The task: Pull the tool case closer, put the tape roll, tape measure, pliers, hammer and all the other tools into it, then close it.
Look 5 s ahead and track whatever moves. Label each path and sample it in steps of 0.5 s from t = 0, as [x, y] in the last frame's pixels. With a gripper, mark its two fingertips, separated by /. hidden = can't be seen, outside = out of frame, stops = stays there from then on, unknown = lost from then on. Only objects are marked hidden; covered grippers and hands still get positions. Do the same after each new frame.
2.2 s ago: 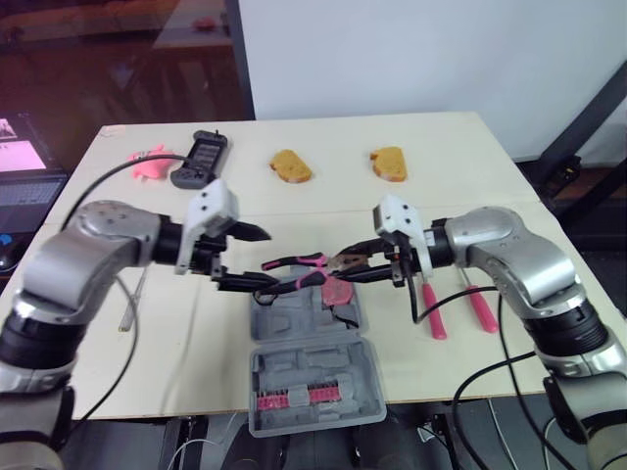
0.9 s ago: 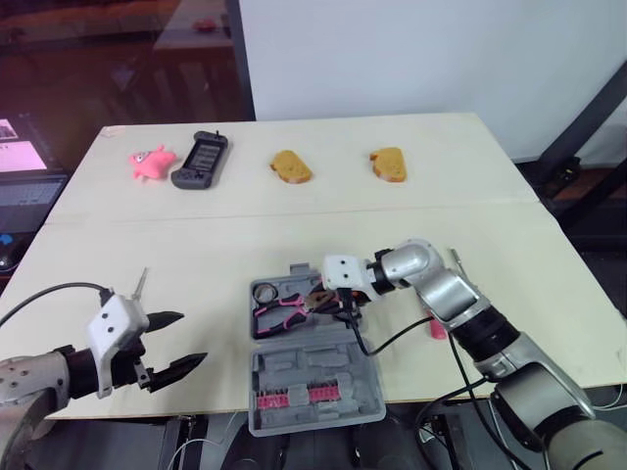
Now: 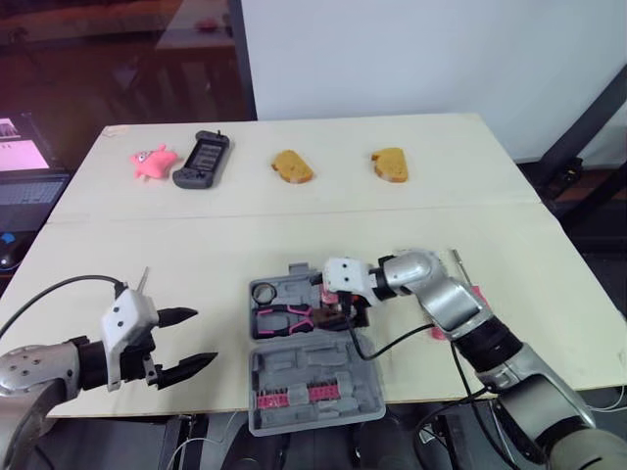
pink and black pliers: [297, 319] [296, 320] [296, 320] [294, 322] [294, 323] [294, 323] [294, 323] [295, 322] [298, 313] [296, 297] [295, 291]
grey tool case: [312, 352] [312, 352] [312, 352] [310, 354] [310, 354] [310, 354] [310, 354] [312, 353] [313, 343] [309, 325] [308, 317]
black tape roll: [264, 293] [264, 293] [264, 293] [261, 296] [261, 297] [261, 297] [261, 297] [263, 295] [267, 286] [268, 271] [266, 266]
pink tape measure: [336, 290] [336, 290] [336, 290] [333, 291] [331, 291] [331, 291] [331, 291] [333, 290] [335, 284] [334, 272] [333, 266]
left gripper: [198, 312]/[218, 353] [203, 313]/[222, 353] [203, 305]/[224, 347] [201, 300]/[224, 341] [208, 310]/[227, 342] [223, 330]/[233, 347] [237, 350]/[239, 352] [254, 347]/[255, 350] [260, 334]/[261, 336] [259, 315]/[260, 318] [258, 309]/[259, 312]
right gripper: [310, 280]/[315, 319] [293, 278]/[291, 303] [298, 305]/[297, 309] [295, 306]/[294, 310] [313, 311]/[312, 315] [346, 319]/[345, 322] [378, 327]/[377, 330] [360, 330]/[358, 333] [356, 325]/[354, 327] [352, 310]/[350, 312] [349, 304]/[348, 306]

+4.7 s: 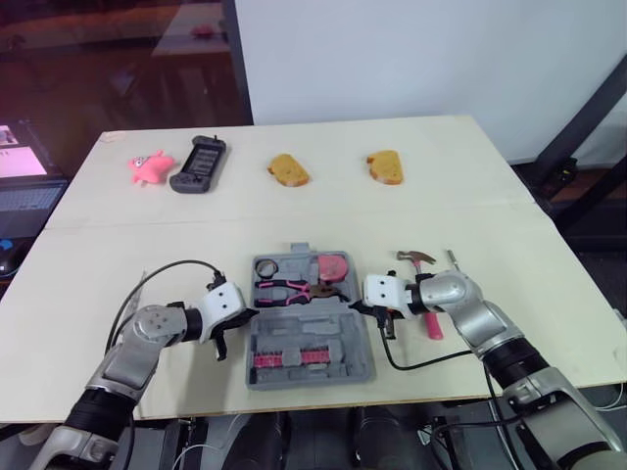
left gripper: [258, 310]/[259, 313] [258, 308]/[259, 311] [257, 308]/[258, 311] [190, 285]/[203, 301] [114, 285]/[140, 305] [33, 301]/[72, 318] [111, 282]/[149, 300] [76, 314]/[130, 319] [37, 306]/[91, 310] [79, 262]/[120, 268] [119, 286]/[146, 288]
right gripper: [350, 305]/[348, 306] [349, 304]/[348, 305] [348, 303]/[347, 305] [396, 280]/[392, 303] [461, 270]/[448, 302] [537, 269]/[512, 302] [423, 251]/[421, 299] [362, 212]/[366, 259] [353, 199]/[355, 246] [352, 182]/[344, 226] [351, 176]/[341, 221]

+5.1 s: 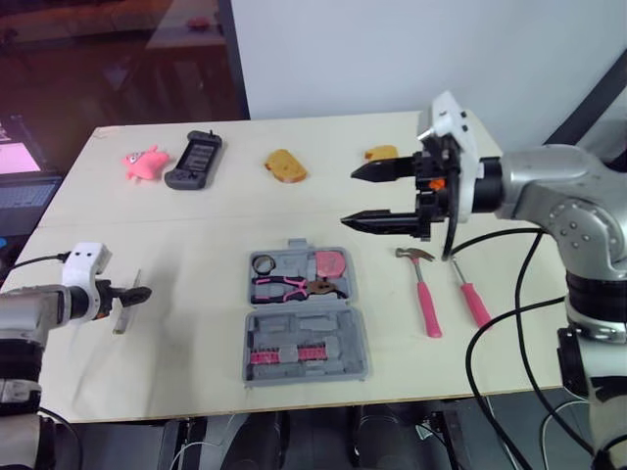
clear tester screwdriver: [132, 304] [132, 304] [152, 305] [178, 307] [203, 308] [203, 308] [203, 308] [203, 308] [203, 308] [205, 313] [199, 295]
left gripper: [127, 291]/[151, 292] [131, 291]/[151, 291] [154, 292]/[170, 294] [183, 294]/[194, 297] [212, 296]/[218, 301] [200, 303]/[208, 308] [195, 305]/[207, 316] [199, 306]/[212, 321] [202, 306]/[216, 320] [205, 306]/[215, 316] [200, 289]/[206, 295]
right gripper: [351, 175]/[340, 220] [350, 172]/[339, 216] [357, 179]/[343, 222] [367, 188]/[348, 230] [376, 198]/[354, 238] [372, 197]/[348, 235] [370, 197]/[346, 235] [368, 199]/[345, 237] [366, 201]/[343, 239] [366, 202]/[343, 240] [368, 211]/[348, 250]

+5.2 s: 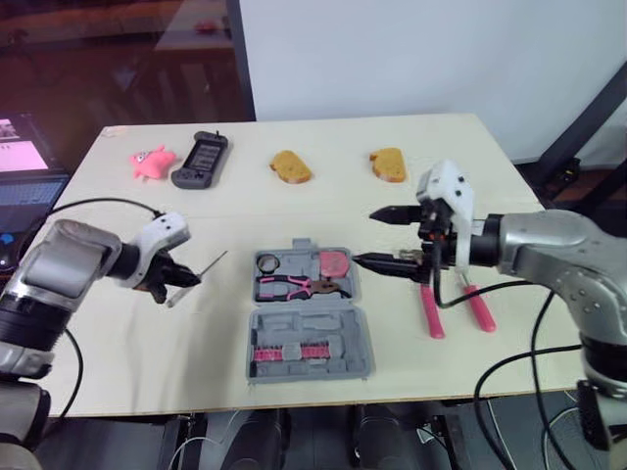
clear tester screwdriver: [194, 282] [244, 295] [219, 301] [215, 307] [213, 312] [213, 315] [214, 316] [211, 317] [197, 309] [239, 285] [278, 304]
left gripper: [196, 276]/[201, 282] [243, 291]/[246, 299] [220, 295]/[226, 302] [214, 306]/[221, 315] [210, 311]/[220, 323] [210, 311]/[218, 328] [210, 307]/[215, 327] [214, 312]/[218, 322] [202, 304]/[206, 313] [246, 282]/[247, 291] [280, 301]/[280, 310]
right gripper: [368, 216]/[351, 258] [379, 277]/[371, 328] [377, 272]/[368, 323] [370, 265]/[360, 315] [365, 261]/[355, 309] [365, 259]/[354, 308] [364, 259]/[353, 306] [364, 258]/[353, 305] [365, 258]/[353, 305] [375, 269]/[364, 318] [387, 277]/[372, 324]

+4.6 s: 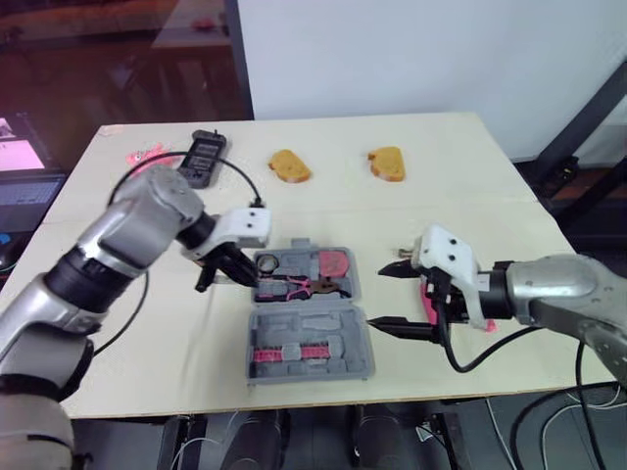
clear tester screwdriver: [251, 280] [285, 309] [289, 310] [292, 312] [294, 313] [294, 314] [292, 313] [293, 312] [294, 311] stops
left gripper: [258, 277]/[258, 286] [286, 307]/[285, 316] [289, 307]/[289, 316] [292, 308]/[292, 316] [295, 310]/[295, 318] [296, 311]/[295, 319] [295, 309]/[294, 318] [297, 308]/[295, 317] [299, 308]/[297, 317] [298, 297]/[297, 312] [294, 281]/[295, 305]
right gripper: [377, 272]/[366, 321] [389, 278]/[373, 325] [390, 280]/[374, 326] [391, 281]/[374, 327] [392, 280]/[376, 325] [392, 278]/[376, 323] [391, 275]/[374, 319] [389, 273]/[372, 317] [387, 270]/[369, 314] [385, 268]/[368, 313] [383, 266]/[367, 311]

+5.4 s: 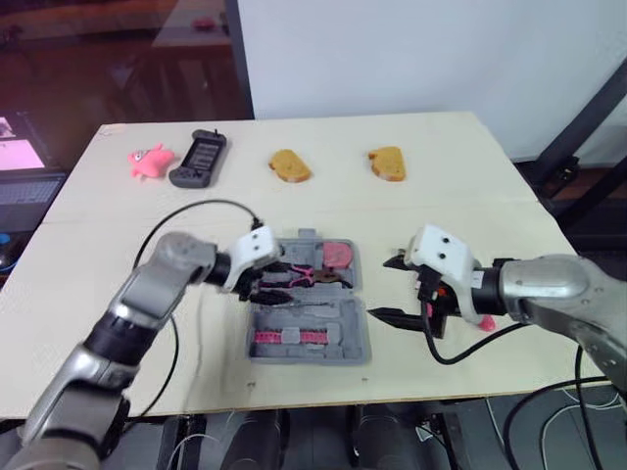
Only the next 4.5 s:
left gripper: [291, 267]/[293, 299] [293, 294]/[294, 299] [303, 300]/[303, 305] [237, 304]/[248, 313] [123, 304]/[152, 323] [77, 305]/[115, 321] [163, 275]/[183, 306] [257, 245]/[258, 292] [266, 248]/[268, 294] [259, 253]/[265, 299]
right gripper: [382, 264]/[366, 310] [380, 267]/[369, 315] [384, 270]/[373, 318] [422, 282]/[406, 323] [485, 301]/[459, 331] [513, 304]/[485, 331] [479, 304]/[449, 333] [448, 301]/[414, 332] [477, 283]/[440, 306] [482, 260]/[445, 275]

